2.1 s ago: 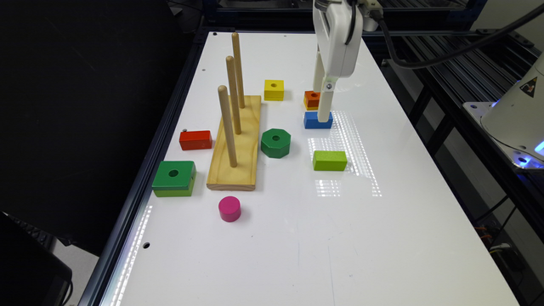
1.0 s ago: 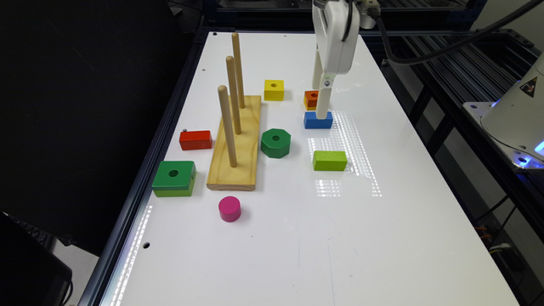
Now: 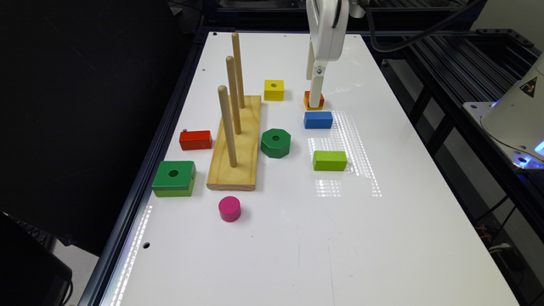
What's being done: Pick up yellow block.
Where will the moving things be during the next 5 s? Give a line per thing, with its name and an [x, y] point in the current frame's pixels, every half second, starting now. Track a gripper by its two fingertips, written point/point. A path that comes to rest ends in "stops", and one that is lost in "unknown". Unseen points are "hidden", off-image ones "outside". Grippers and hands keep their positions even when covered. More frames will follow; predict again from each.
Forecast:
white robot gripper: [314, 105]/[309, 78] [306, 102]/[303, 76] [293, 98]/[292, 72] [287, 88]/[286, 65] [279, 84]/[280, 62] [276, 70]/[277, 49] [276, 69]/[277, 48] [277, 74]/[278, 53] [275, 81]/[276, 59] [275, 88]/[276, 67] [275, 95]/[276, 72]

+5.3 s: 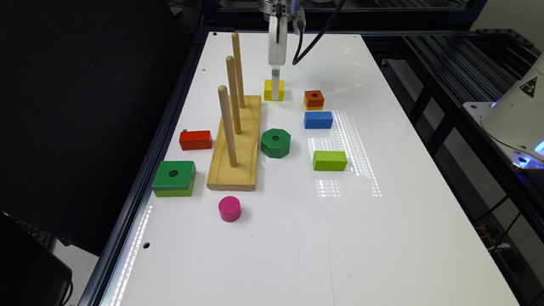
white robot gripper: [275, 99]/[275, 76] [275, 98]/[275, 75] [275, 100]/[276, 77] [273, 100]/[275, 77] [273, 103]/[275, 80] [271, 105]/[273, 82] [271, 104]/[273, 84] [271, 102]/[273, 88] stops

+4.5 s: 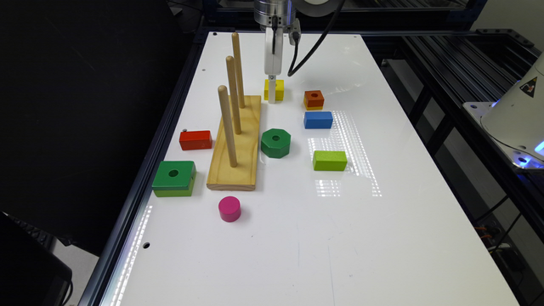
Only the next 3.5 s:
yellow block with hole: [274, 90] [274, 90] [273, 86] [273, 77] [273, 68] [274, 54] [276, 40] [278, 21]
white robot gripper: [272, 102]/[273, 89] [272, 102]/[273, 89] [270, 99]/[271, 86] [270, 90]/[271, 77] [271, 81]/[271, 68] [272, 67]/[273, 56] [273, 53]/[274, 42] [275, 35]/[276, 25]

